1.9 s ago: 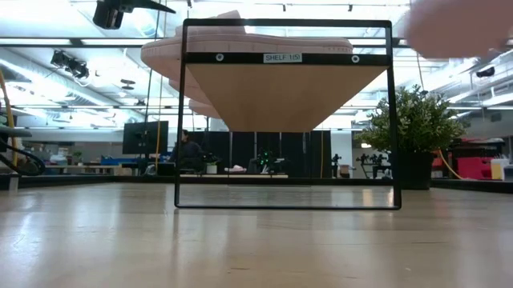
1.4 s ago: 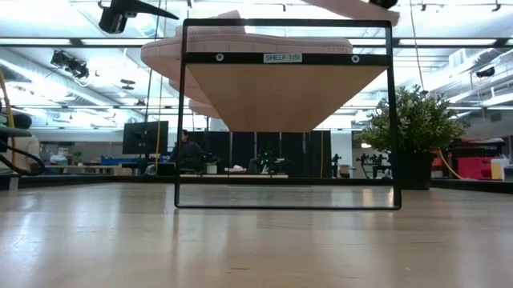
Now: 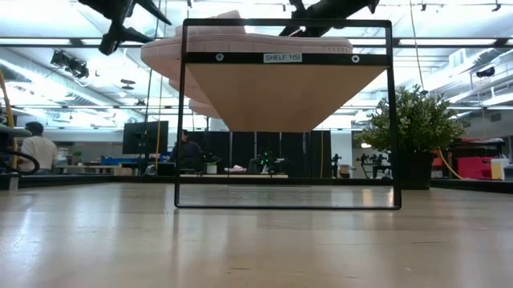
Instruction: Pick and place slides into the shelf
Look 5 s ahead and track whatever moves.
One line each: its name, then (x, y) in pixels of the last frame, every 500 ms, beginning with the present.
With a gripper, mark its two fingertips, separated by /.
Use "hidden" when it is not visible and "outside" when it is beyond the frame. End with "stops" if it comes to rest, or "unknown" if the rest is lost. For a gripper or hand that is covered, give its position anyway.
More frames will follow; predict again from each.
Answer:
wooden shelf with black metal frame: (279, 120) (279, 120) (279, 120) (279, 120) (280, 119) (280, 117) (282, 114) (284, 109) stops
pink slide sandal: (244, 50) (244, 50) (244, 50) (244, 49) (244, 48) (245, 46) (246, 39) (247, 28) stops
pink slide sandal: (248, 79) (248, 79) (248, 79) (248, 79) (248, 78) (248, 77) (248, 72) (248, 66) stops
pink slide sandal: (249, 101) (249, 101) (249, 101) (249, 101) (249, 100) (249, 99) (247, 96) (244, 92) stops
right gripper: (271, 46)/(284, 50) (258, 51)/(271, 55) (276, 70)/(291, 72) (275, 79)/(289, 80) (275, 81)/(289, 83) (275, 82)/(289, 83) (275, 79)/(289, 81) (275, 75)/(289, 77) (273, 76)/(287, 77) stops

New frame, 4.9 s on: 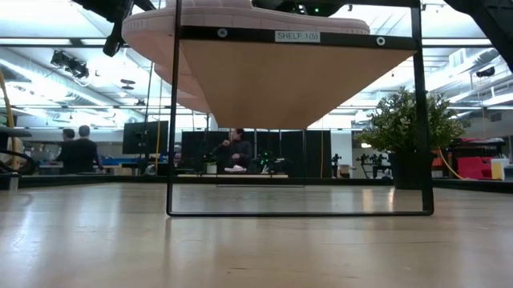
wooden shelf with black metal frame: (281, 110) (281, 105) (282, 104) (282, 103) (288, 101) (291, 101) (294, 100) (298, 99) (303, 98) stops
pink slide sandal: (244, 30) (244, 18) (244, 17) (244, 15) (251, 14) (254, 13) (258, 12) (262, 11) (267, 8) stops
pink slide sandal: (245, 66) (244, 59) (244, 58) (244, 58) (248, 55) (250, 55) (253, 54) (256, 53) (260, 51) stops
right gripper: (271, 75)/(285, 77) (269, 70)/(284, 72) (269, 70)/(284, 71) (269, 69)/(284, 70) (271, 68)/(286, 70) (273, 68)/(287, 70) (275, 68)/(289, 70) (277, 68)/(293, 69) (280, 67)/(297, 68) (279, 66)/(301, 68) (279, 62)/(305, 64)

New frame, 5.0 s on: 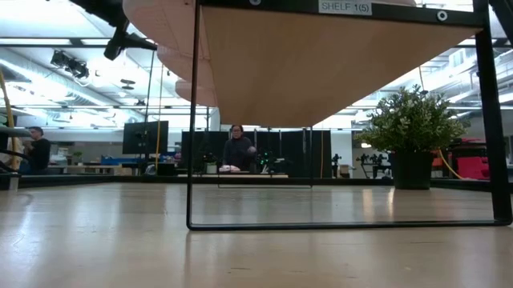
wooden shelf with black metal frame: (305, 98) (305, 98) (305, 98) (305, 98) (305, 98) (307, 98) (309, 98) (312, 97) (317, 95) stops
pink slide sandal: (269, 8) (269, 8) (269, 8) (269, 8) (269, 8) (271, 9) (273, 8) (276, 6) (280, 4) stops
pink slide sandal: (261, 51) (261, 51) (261, 51) (261, 51) (261, 51) (265, 52) (266, 52) (269, 50) stops
pink slide sandal: (248, 86) (248, 86) (248, 86) (248, 86) (248, 86) (252, 87) (253, 87) (257, 87) (261, 86) stops
left gripper: (172, 30)/(158, 48) (202, 34)/(189, 50) outside outside outside outside outside outside outside outside outside

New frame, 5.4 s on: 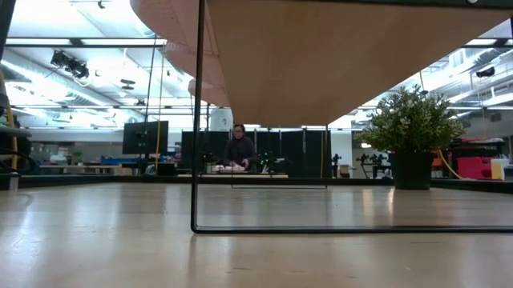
wooden shelf with black metal frame: (321, 93) (322, 92) (323, 91) (323, 91) (323, 89) (326, 80) (332, 75) stops
pink slide sandal: (275, 47) (276, 46) (277, 46) (277, 45) (276, 43) (276, 32) (279, 27) (279, 27) (279, 27) (279, 27) (282, 31)
pink slide sandal: (264, 84) (265, 84) (265, 83) (265, 83) (265, 81) (265, 76) (268, 74) (268, 74) (268, 74) (268, 74) (271, 78)

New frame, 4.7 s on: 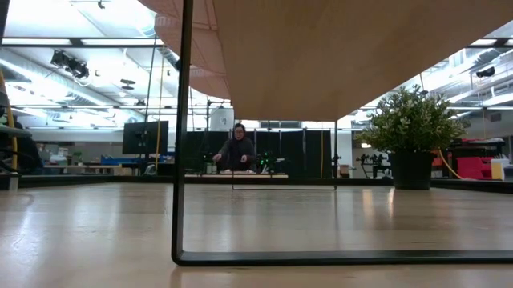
wooden shelf with black metal frame: (332, 75) (333, 80) (345, 82) (336, 88) stops
pink slide sandal: (289, 0) (294, 0) (307, 0) (299, 0) stops
pink slide sandal: (279, 27) (284, 34) (294, 39) (287, 43) stops
pink slide sandal: (268, 74) (273, 81) (281, 84) (275, 86) stops
left gripper: (236, 68)/(220, 78) (242, 75)/(226, 86) (249, 78)/(233, 89) (244, 77)/(228, 87) (240, 69)/(224, 79) (240, 64)/(224, 74) (240, 64)/(224, 74) (240, 64)/(224, 74) (240, 64)/(224, 74) (240, 64)/(224, 74) (244, 72)/(228, 82)

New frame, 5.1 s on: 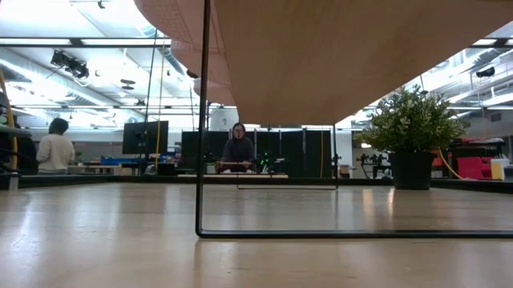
wooden shelf with black metal frame: (334, 89) (339, 89) (344, 89) (345, 89) (346, 89) (345, 89) (346, 89) (346, 89) (345, 89) (351, 87) (355, 86)
pink slide sandal: (297, 0) (302, 0) (306, 0) (308, 0) (308, 0) (307, 0) (307, 0) (308, 0) (306, 0) (312, 0) (316, 0)
pink slide sandal: (285, 44) (290, 44) (294, 45) (296, 45) (296, 46) (295, 46) (295, 46) (296, 46) (295, 46) (299, 44) (303, 43)
pink slide sandal: (272, 83) (276, 84) (281, 84) (282, 84) (283, 84) (282, 85) (282, 85) (283, 84) (282, 84) (287, 83) (290, 82)
left gripper: (244, 74)/(228, 84) (247, 80)/(231, 90) (250, 86)/(234, 97) (251, 86)/(235, 97) (251, 86)/(235, 96) (251, 85)/(235, 95) (252, 85)/(236, 95) (254, 85)/(238, 95) (253, 82)/(237, 93) (257, 80)/(241, 91) (261, 78)/(244, 89)

